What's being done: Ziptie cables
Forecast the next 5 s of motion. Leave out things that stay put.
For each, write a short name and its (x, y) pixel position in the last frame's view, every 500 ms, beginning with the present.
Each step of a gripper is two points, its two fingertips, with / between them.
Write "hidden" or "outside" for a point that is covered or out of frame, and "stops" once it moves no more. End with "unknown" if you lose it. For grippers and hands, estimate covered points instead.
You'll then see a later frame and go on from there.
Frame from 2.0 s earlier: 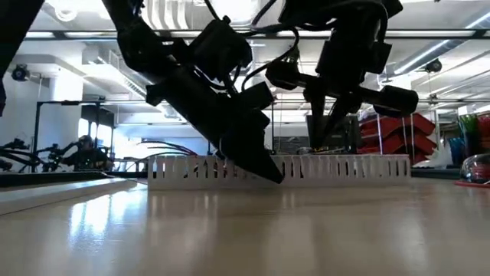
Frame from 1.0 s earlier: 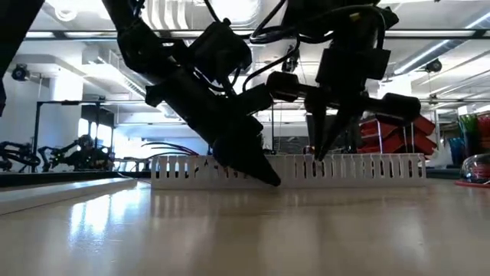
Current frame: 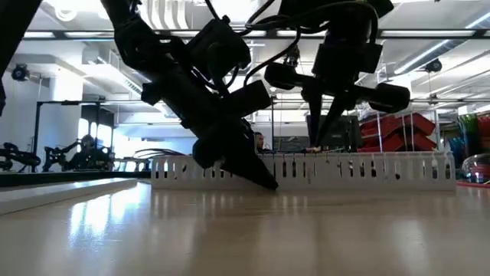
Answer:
white slotted cable duct: (302, 172) (302, 172) (302, 172) (301, 172) (299, 172) (295, 172) stops
left gripper: (276, 189)/(272, 182) (276, 189)/(272, 182) (276, 189)/(272, 182) (277, 189)/(273, 181) (277, 189)/(272, 181) (274, 185)/(270, 178) (273, 179)/(269, 174) stops
right gripper: (313, 147)/(316, 147) (311, 150)/(320, 149) (309, 152)/(323, 152) (306, 141)/(325, 146) (301, 133)/(321, 139) (297, 134)/(312, 138) (293, 117)/(301, 126) (283, 135)/(292, 148) (293, 148)/(299, 153) (308, 145)/(312, 146) (308, 153)/(312, 153)

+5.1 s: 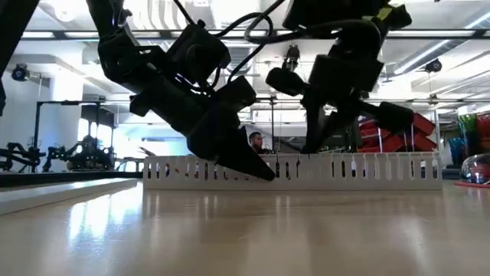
thin black wire: (276, 163) (277, 162) (277, 162) (278, 161) (278, 160) (280, 156) (285, 145) (287, 145) (289, 146) (289, 146) (307, 163)
right gripper: (308, 156)/(312, 156) (308, 155)/(312, 155) (308, 155)/(313, 155) (309, 154)/(313, 154) (305, 157)/(314, 156) (301, 152)/(317, 154) (310, 141)/(334, 151) (331, 165)/(352, 170) (339, 189)/(345, 190) (336, 172)/(343, 176) (394, 199)/(401, 199)

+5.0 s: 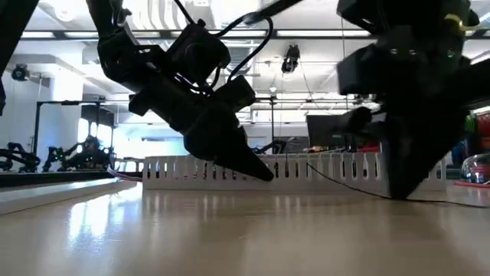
right gripper: (394, 199)/(401, 199) (351, 153)/(358, 157) (417, 174)/(424, 176) (335, 133)/(341, 134) (338, 158)/(349, 158) (343, 158)/(354, 159) (346, 163)/(356, 164) (359, 167)/(371, 167) (373, 168)/(385, 168) (381, 175)/(394, 175) (355, 173)/(367, 173)

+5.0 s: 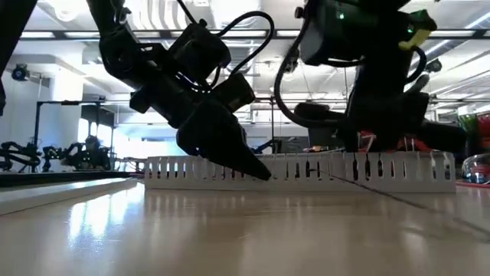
white slotted cable duct: (301, 172) (309, 171) (297, 172) (280, 172) stops
left gripper: (269, 179)/(266, 173) (273, 175)/(269, 170) (268, 179)/(264, 174) (256, 175)/(250, 172) (205, 164)/(186, 165) (154, 152)/(122, 158) (118, 181)/(71, 178) (103, 185)/(73, 183) (117, 166)/(102, 166) (128, 155)/(122, 155) (110, 181)/(100, 178)
right gripper: (355, 173)/(367, 173) (377, 170)/(389, 169) (341, 131)/(345, 132) (309, 62)/(314, 64) (277, 75)/(283, 79) (245, 88)/(253, 94) (234, 97)/(244, 104) (238, 77)/(243, 89) (235, 74)/(245, 83) (228, 77)/(243, 82) (216, 78)/(225, 84)

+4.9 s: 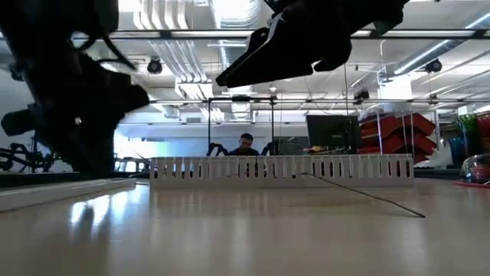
white slotted cable duct: (282, 172) (282, 172) (323, 172) stops
thin black wire: (303, 174) (303, 174) (367, 174) stops
bundle of red and black cables: (220, 171) (220, 171) (260, 173) stops
long white duct cover: (61, 192) (67, 192) (77, 184) (87, 106) (103, 128) (103, 187) (103, 187) (103, 187) (102, 188) (108, 178) (136, 139)
left gripper: (107, 178)/(96, 177) (119, 192)/(112, 184) (66, 177)/(60, 170) (106, 80)/(65, 83) (138, 30)/(84, 42) (124, 93)/(80, 83) (60, 177)/(58, 172) (25, 178)/(45, 178) (37, 158)/(53, 160) (70, 118)/(79, 115) (99, 82)/(94, 59)
right gripper: (217, 81)/(228, 87) (211, 69)/(214, 74) (209, 66)/(212, 71) (195, 43)/(197, 77) (181, 30)/(186, 81) (177, 54)/(178, 90) (136, 116)/(139, 121) (87, 166)/(91, 171) (73, 190)/(78, 194) (84, 179)/(89, 184) (132, 138)/(137, 142)

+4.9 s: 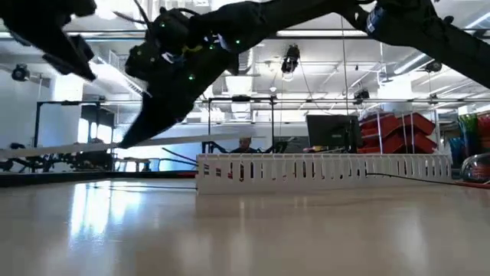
white slotted cable duct: (325, 172) (325, 172) (325, 172) (325, 172) (325, 172) (285, 173) (203, 173) (186, 173) (188, 173) stops
thin black wire: (367, 174) (367, 174) (367, 174) (367, 174) (367, 174) (320, 175) (238, 177) (221, 178) stops
bundle of red and black cables: (261, 173) (261, 173) (261, 173) (261, 173) (261, 173) (218, 174) (134, 173) (118, 173) (120, 174) stops
long white duct cover: (125, 145) (179, 117) (236, 64) (243, 53) (250, 42) (256, 30) (255, 47) (268, 69) (284, 89) (300, 110) (302, 107)
left gripper: (94, 80)/(90, 59) (119, 91)/(109, 61) (153, 102)/(157, 97) (185, 139)/(189, 133) (216, 175)/(220, 169) (170, 181)/(174, 176) (72, 182)/(76, 176) (98, 165)/(103, 159) (158, 144)/(162, 138) (218, 123)/(222, 117) (216, 129)/(220, 124)
right gripper: (119, 145)/(124, 148) (184, 113)/(188, 116) (227, 64)/(231, 66) (230, 53)/(235, 55) (234, 43)/(239, 45) (248, 29)/(253, 31) (249, 46)/(254, 49) (263, 67)/(268, 71) (280, 87)/(285, 91) (297, 107)/(303, 112) (297, 104)/(304, 109)

